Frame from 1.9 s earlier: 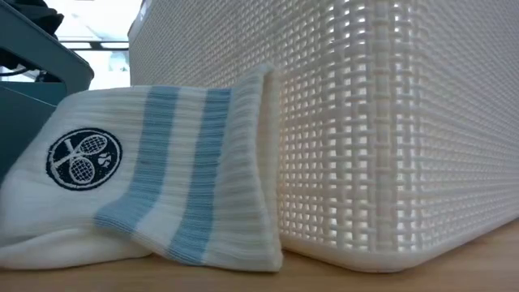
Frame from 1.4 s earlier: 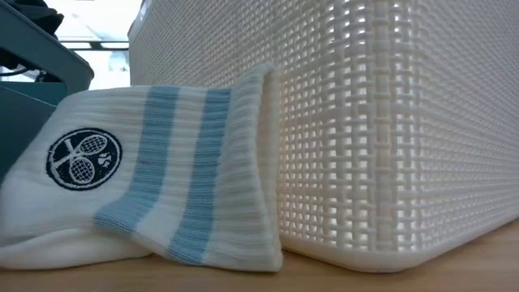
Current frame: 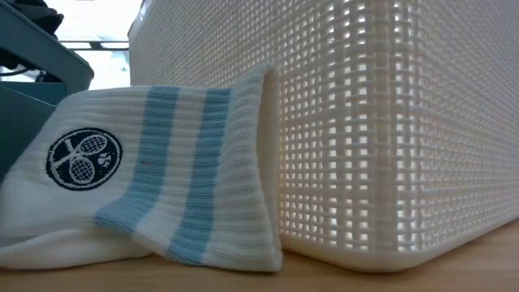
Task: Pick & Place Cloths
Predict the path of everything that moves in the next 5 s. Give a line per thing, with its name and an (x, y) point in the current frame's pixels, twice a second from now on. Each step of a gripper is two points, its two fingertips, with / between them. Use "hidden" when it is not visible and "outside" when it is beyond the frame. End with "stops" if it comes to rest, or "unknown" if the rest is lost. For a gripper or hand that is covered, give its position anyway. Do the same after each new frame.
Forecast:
black robot gripper: (69, 88)/(63, 91) (69, 88)/(63, 91) (69, 88)/(63, 91) (69, 88)/(63, 91) (69, 88)/(63, 91) (69, 88)/(63, 91) (69, 88)/(63, 91) (69, 88)/(63, 91) (84, 70)/(80, 75) (101, 19)/(101, 24) outside

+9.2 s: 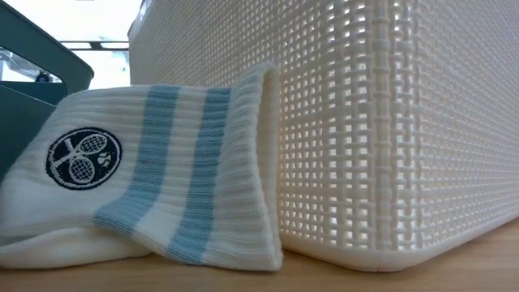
black robot gripper: outside outside outside outside outside (4, 69)/(16, 73) (27, 127)/(56, 127) (38, 162)/(62, 162) (43, 172)/(59, 172) (47, 173)/(57, 173) (53, 162)/(58, 162)

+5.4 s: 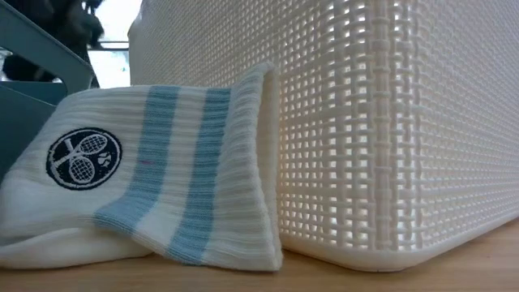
black robot gripper: (65, 116)/(70, 116) outside outside outside outside outside outside outside (126, 56)/(139, 51) (114, 83)/(133, 71) (98, 92)/(135, 48)

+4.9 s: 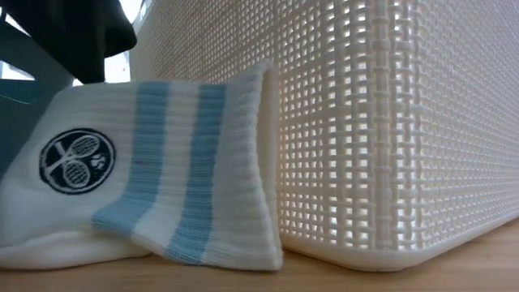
white sock with blue stripes: (147, 173) (149, 176) (149, 175) (124, 145) (81, 97) (38, 49) hidden hidden hidden hidden hidden
white woven basket: (337, 118) (340, 118) (343, 118) (345, 119) stops
black robot gripper: (94, 89)/(131, 46) (116, 101)/(148, 55) (99, 94)/(120, 76) outside outside outside outside outside outside outside outside

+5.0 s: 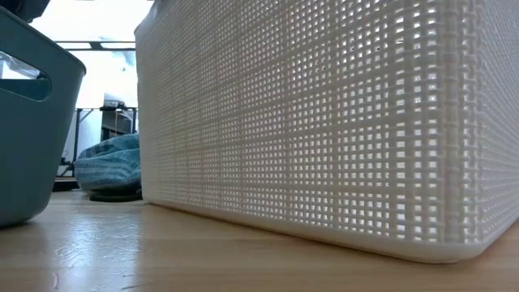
blue towel: (118, 165) (118, 165) (118, 165) (118, 165) (118, 165) (118, 165) (118, 165) (117, 168) (114, 176) (116, 166) (122, 123)
black robot gripper: outside outside outside outside outside outside (133, 94)/(170, 87) (118, 135)/(151, 132) (112, 175)/(134, 174) (114, 151)/(123, 149) (125, 55)/(134, 54)

